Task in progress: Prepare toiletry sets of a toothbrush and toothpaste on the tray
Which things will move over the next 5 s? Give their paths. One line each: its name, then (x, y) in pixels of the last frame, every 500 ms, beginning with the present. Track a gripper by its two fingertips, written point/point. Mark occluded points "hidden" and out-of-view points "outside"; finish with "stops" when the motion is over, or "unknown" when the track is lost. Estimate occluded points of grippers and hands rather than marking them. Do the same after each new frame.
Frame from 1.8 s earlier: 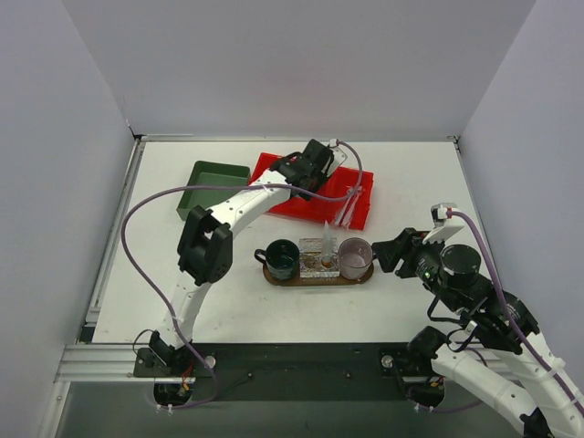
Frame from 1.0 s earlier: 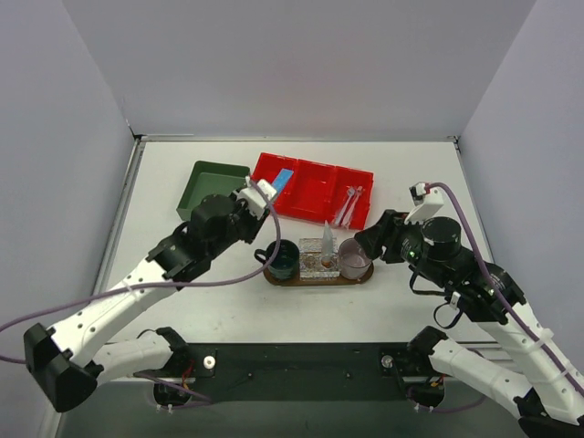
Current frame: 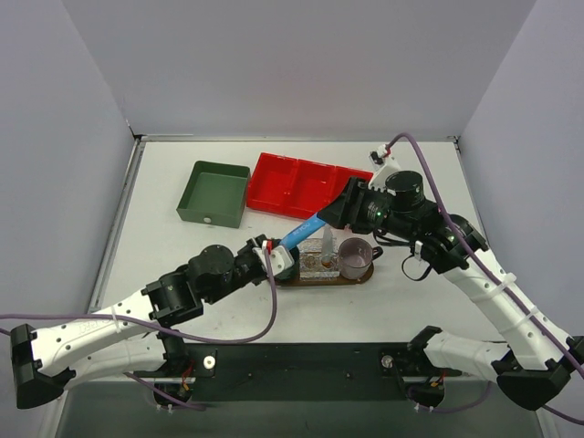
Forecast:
blue toothpaste tube: (301, 232) (300, 233) (299, 233) (303, 231) (316, 232) (325, 233) (315, 240) (312, 238) (311, 236) (310, 240) (311, 243)
robot's left gripper: (279, 240)/(286, 253) (278, 242)/(285, 254) (279, 241)/(286, 254) (279, 240)/(286, 253) (281, 234)/(297, 264) (248, 197)/(270, 213) (226, 199)/(253, 203) stops
robot's right gripper: (320, 215)/(331, 217) (315, 218)/(323, 219) (314, 220)/(317, 221) (314, 219)/(314, 219) (329, 215)/(329, 215) (339, 221)/(339, 221) (316, 228)/(316, 228) (311, 221)/(311, 221) stops

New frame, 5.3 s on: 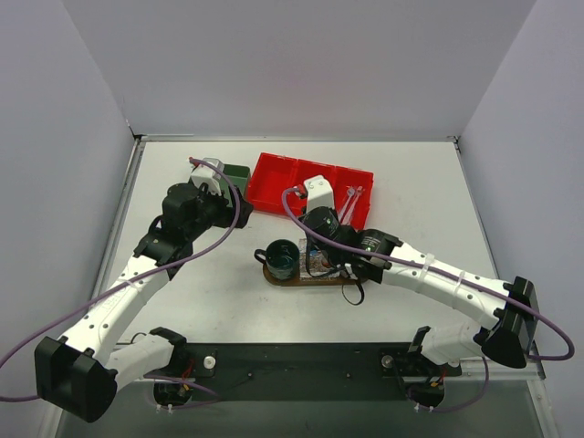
robot's left gripper: (227, 201)/(253, 205) (227, 201)/(253, 205) (227, 201)/(253, 205) (227, 201)/(253, 206) (227, 201)/(253, 205) (227, 201)/(253, 206) (227, 200)/(253, 205) (216, 194)/(244, 200) stops
robot's right gripper: (312, 225)/(312, 225) (313, 228)/(313, 228) (313, 230)/(313, 230) (314, 233)/(314, 233) (314, 235)/(314, 235) (308, 237)/(317, 234) (298, 235)/(319, 228) (315, 203)/(330, 199) (365, 181)/(374, 183) (355, 196)/(364, 198) (348, 213)/(355, 215)

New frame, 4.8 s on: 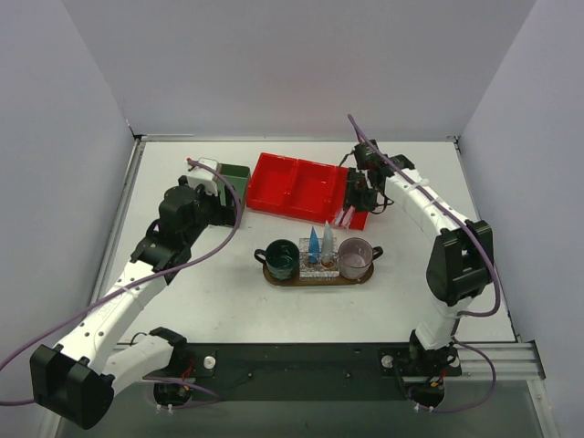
wrapped pink toothbrush: (352, 208) (352, 208) (352, 208) (350, 207) (351, 206) (351, 195) (351, 178) (344, 182) (335, 185) (334, 185) (324, 200)
robot's left gripper: (211, 194)/(239, 200) (215, 195)/(243, 202) (215, 195)/(243, 202) (214, 194)/(243, 202) (213, 194)/(242, 201) (214, 193)/(243, 201) (247, 177)/(271, 182) (318, 188)/(336, 194) (333, 195)/(349, 197) (335, 187)/(338, 187) (322, 196)/(323, 196)
robot's right gripper: (347, 209)/(354, 210) (347, 217)/(353, 218) (346, 217)/(350, 218) (347, 220)/(349, 220) (349, 216)/(351, 217) (349, 200)/(351, 201) (350, 195)/(352, 195) (349, 211)/(351, 211) (339, 216)/(341, 216) (335, 217)/(337, 216) (329, 225)/(349, 218)

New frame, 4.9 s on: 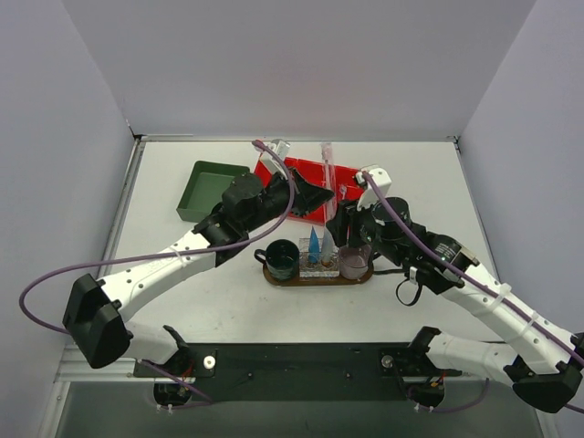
wrapped pink toothbrush: (328, 185) (313, 240) (310, 257) (310, 266) (328, 265) (344, 262) (345, 261) (344, 261) (342, 261) stops
robot's left gripper: (331, 191)/(332, 191) (312, 241)/(312, 241) (311, 262)/(311, 263) (313, 266)/(313, 266) (309, 246)/(313, 271) (283, 217)/(295, 238) (271, 206)/(289, 224) stops
robot's right gripper: (329, 224)/(343, 219) (341, 212)/(362, 205) (321, 244)/(334, 236) (320, 248)/(323, 245) (333, 251)/(337, 249) (356, 253)/(361, 250) (348, 256)/(353, 253) (343, 254)/(348, 252) (340, 257)/(345, 255) (336, 259)/(341, 257) (334, 259)/(339, 257)

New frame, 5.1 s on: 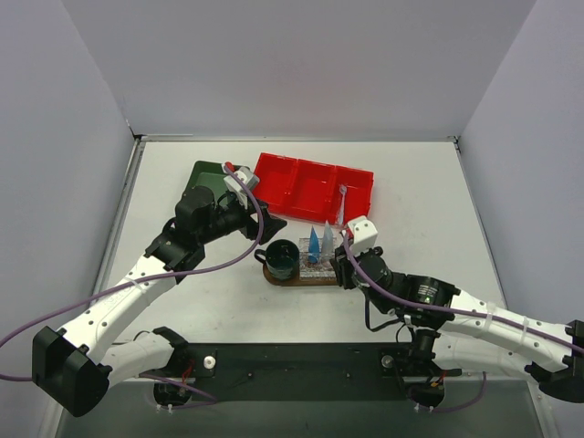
robot's left gripper: (267, 204)/(286, 221) (267, 204)/(286, 221) (267, 205)/(286, 221) (267, 205)/(286, 221) (267, 204)/(287, 222) (259, 203)/(280, 219) (250, 200)/(273, 215) (246, 198)/(269, 211) stops
robot's right gripper: (333, 260)/(338, 258) (330, 261)/(335, 259) (328, 261)/(333, 259) (327, 264)/(340, 259) (329, 261)/(353, 252) (341, 230)/(359, 225) (357, 189)/(370, 190) (351, 201)/(360, 203) (337, 209)/(345, 211) (335, 214)/(344, 216) (338, 216)/(341, 217)

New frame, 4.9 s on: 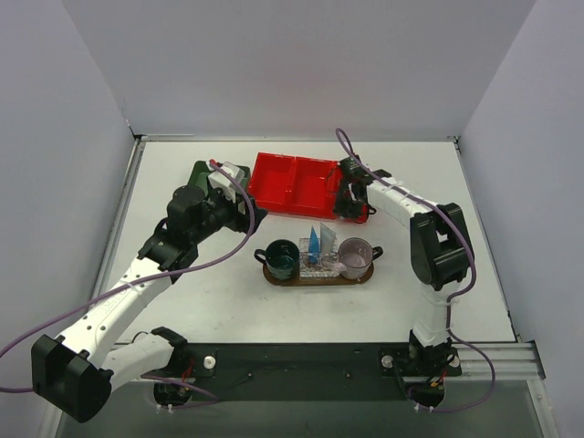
wrapped pale blue toothbrush: (342, 201) (345, 196) (339, 162) (309, 184) (292, 192) (295, 206) (301, 222) (306, 233) stops
robot's left gripper: (243, 197)/(267, 210) (242, 196)/(266, 209) (240, 188)/(265, 198) (277, 176)/(292, 188) (289, 184)/(298, 193) (296, 190)/(296, 190) (298, 199)/(298, 199) (305, 221)/(305, 221) (306, 225)/(306, 225) (307, 227)/(307, 227) (300, 217)/(316, 243)
robot's right gripper: (338, 215)/(341, 217) (342, 211)/(343, 211) (341, 189)/(341, 189) (318, 219)/(318, 218) (302, 228)/(302, 228) (302, 229)/(303, 228) (298, 226)/(323, 216) (328, 206)/(346, 204) (309, 211)/(323, 208) (307, 210)/(314, 209) (310, 210)/(315, 208)

